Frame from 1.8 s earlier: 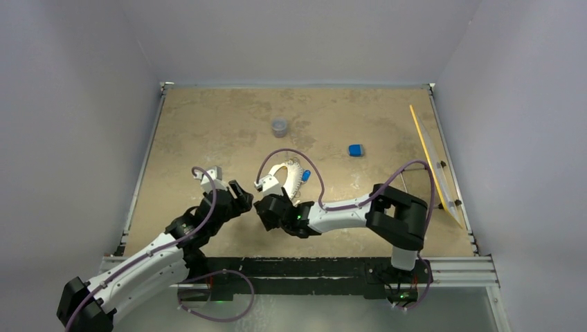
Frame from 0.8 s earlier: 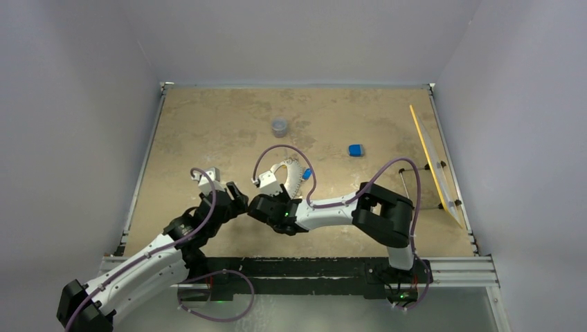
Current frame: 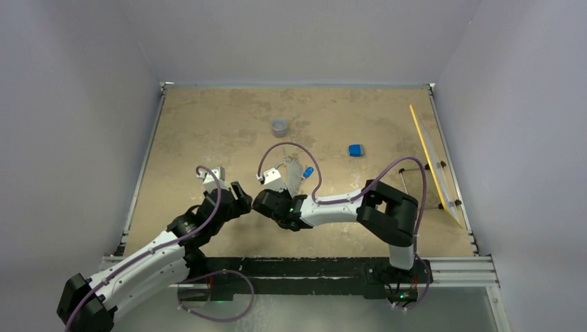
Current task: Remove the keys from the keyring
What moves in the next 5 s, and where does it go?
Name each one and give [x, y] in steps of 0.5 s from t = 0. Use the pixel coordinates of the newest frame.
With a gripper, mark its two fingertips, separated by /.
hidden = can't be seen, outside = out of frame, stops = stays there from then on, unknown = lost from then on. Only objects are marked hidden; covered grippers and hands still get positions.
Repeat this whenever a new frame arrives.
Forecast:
robot's left gripper: [234, 201]/[250, 197] [240, 201]/[256, 198] [252, 201]/[267, 201] [255, 200]/[270, 200] [257, 198]/[272, 199] [261, 194]/[275, 197] [272, 191]/[280, 195] [279, 190]/[286, 193] stops
robot's right gripper: [280, 204]/[285, 201] [287, 201]/[290, 199] [290, 198]/[290, 198] [286, 201]/[289, 200] [285, 203]/[286, 203] [289, 201]/[289, 201] [294, 201]/[294, 201] [294, 198]/[294, 198] [291, 196]/[291, 196] [295, 193]/[295, 193] [299, 196]/[299, 196]

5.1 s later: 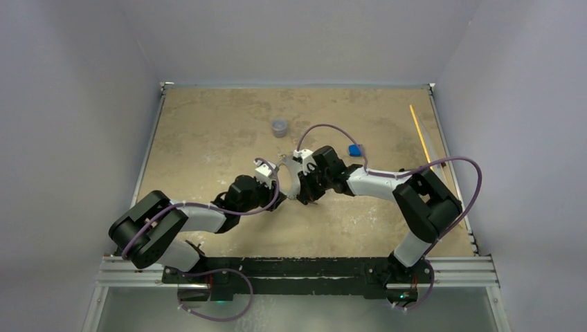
large flat metal keyring plate: [289, 179] [290, 179] [290, 179] [290, 179] [287, 179] [291, 184] [290, 186] [291, 186] [293, 187] stops
key with yellow tag: hidden [283, 158] [283, 158] [283, 159] [283, 169] [282, 168] [281, 168] [281, 168] [281, 169] [281, 172] [281, 174]
robot's left gripper: [281, 193]/[286, 196] [290, 191]/[294, 196] [293, 196]/[295, 199] [292, 199]/[293, 199] [291, 198]/[292, 198] [289, 188]/[290, 189] [281, 192]/[288, 197] [287, 200]/[293, 206] [290, 199]/[296, 205] [296, 199]/[302, 205] [302, 202]/[306, 207]
robot's right gripper: [300, 198]/[300, 198] [300, 200]/[300, 200] [300, 200]/[300, 200] [300, 199]/[300, 199] [297, 199]/[297, 199] [297, 204]/[297, 204] [299, 204]/[299, 204] [302, 205]/[302, 205] [305, 206]/[305, 206] stops

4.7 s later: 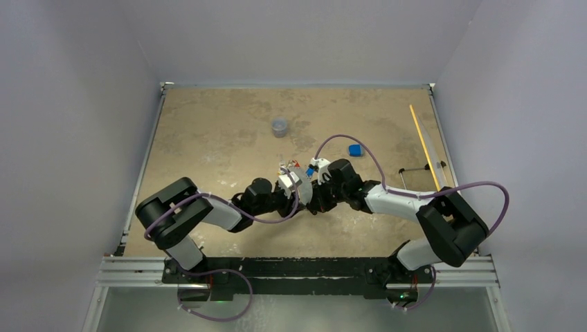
key with blue tag: [310, 172] [311, 172] [312, 172] [309, 168] [304, 164] [298, 162] [291, 162] [284, 162] [285, 162] [287, 160] [291, 161]
key with red tag: [296, 164] [297, 165] [298, 166] [295, 166] [290, 166] [285, 165] hidden hidden hidden hidden [280, 173]
key with yellow tag: [281, 173] [281, 175] [281, 176] [280, 176] hidden hidden hidden hidden hidden hidden [269, 172]
robot's left gripper: [301, 199]/[305, 206] [304, 204]/[305, 207] [305, 205]/[308, 209] [306, 203]/[307, 204] [301, 196]/[301, 196] [298, 193]/[298, 193] [297, 194]/[300, 198] [305, 188]/[310, 193] [310, 187]/[314, 191] [312, 187]/[312, 188] [307, 192]/[307, 193]
robot's right gripper: [310, 207]/[310, 207] [310, 206]/[310, 206] [310, 205]/[310, 205] [313, 203]/[313, 203] [318, 202]/[318, 202] [321, 196]/[321, 196] [319, 190]/[319, 190] stops

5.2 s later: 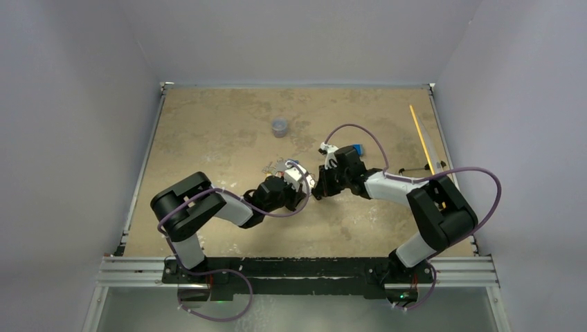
large flat metal keyring plate: [293, 179] [291, 179] [289, 179] [286, 180] stops
key with red tag: [280, 173] hidden hidden hidden hidden [283, 159] stops
robot's left gripper: [305, 193]/[306, 194] [302, 194]/[303, 195] [294, 193]/[295, 193] [290, 196]/[291, 196] [282, 199]/[283, 200] [275, 197]/[276, 197] [274, 192]/[280, 194] [283, 198]/[289, 204] [283, 196]/[288, 204] [290, 197]/[292, 204] [293, 197]/[295, 203]
robot's right gripper: [316, 191]/[316, 191] [313, 194]/[313, 194] [306, 198]/[306, 198] [302, 201]/[302, 201] [297, 201]/[297, 201] [295, 205]/[295, 205] [293, 207]/[293, 207] [295, 206]/[295, 206] [299, 201]/[299, 201] stops

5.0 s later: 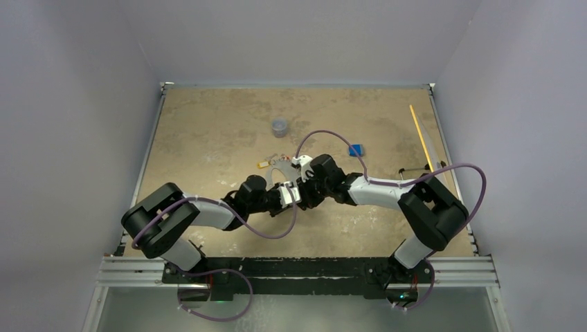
robot's left gripper: [293, 197]/[295, 203] [293, 200]/[294, 204] [293, 200]/[294, 201] [290, 196]/[291, 197] [290, 190]/[291, 191] [286, 195]/[287, 197] [283, 193]/[288, 200] [291, 195]/[296, 202] [296, 194]/[299, 199] [295, 198]/[296, 198] [291, 196]/[291, 197]
robot's right gripper: [298, 203]/[298, 203] [298, 202]/[298, 202] [300, 200]/[300, 200] [300, 196]/[300, 196] [297, 195]/[297, 195] [297, 196]/[297, 196] [302, 196]/[302, 196] [300, 195]/[300, 195] [299, 196]/[299, 196] [302, 196]/[302, 196] [306, 192]/[306, 192]

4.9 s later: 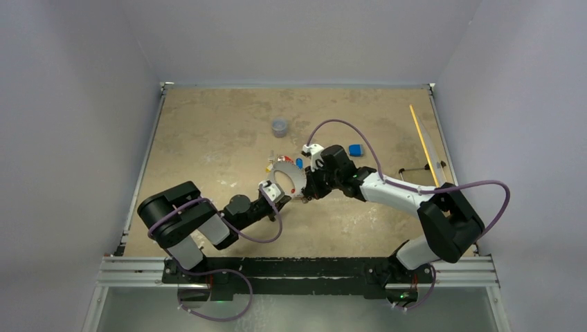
large flat metal keyring plate: [287, 181] [288, 180] [283, 181] [283, 182] [283, 184] [277, 180] [268, 177] stops
key with blue tag: [299, 163] [299, 161] [299, 164] [299, 165] [299, 167] [298, 169] [293, 171] [289, 174] stops
key with red tag: [293, 191] hidden hidden hidden [302, 196] [293, 194] [280, 194] [273, 200] stops
key with black tag: [305, 198] [305, 196] hidden hidden [306, 197] [317, 188] [341, 182] [348, 186] stops
robot's left gripper: [291, 196]/[291, 197] [291, 194]/[295, 200] [296, 196]/[299, 201] [297, 198]/[297, 199] [291, 202]/[291, 203] [283, 197]/[283, 197] [260, 192]/[261, 192] [247, 195]/[254, 195] [230, 178]/[244, 175] [176, 171]/[200, 161] [159, 172]/[189, 165]
robot's right gripper: [305, 192]/[305, 192] [305, 194]/[305, 194] [299, 196]/[299, 196] [300, 197]/[300, 197] [306, 196]/[306, 196] [312, 189]/[312, 189] [341, 175]/[341, 175] [346, 181]/[355, 183] [349, 153]/[373, 157] [394, 136]/[423, 139] [430, 152]/[460, 159]

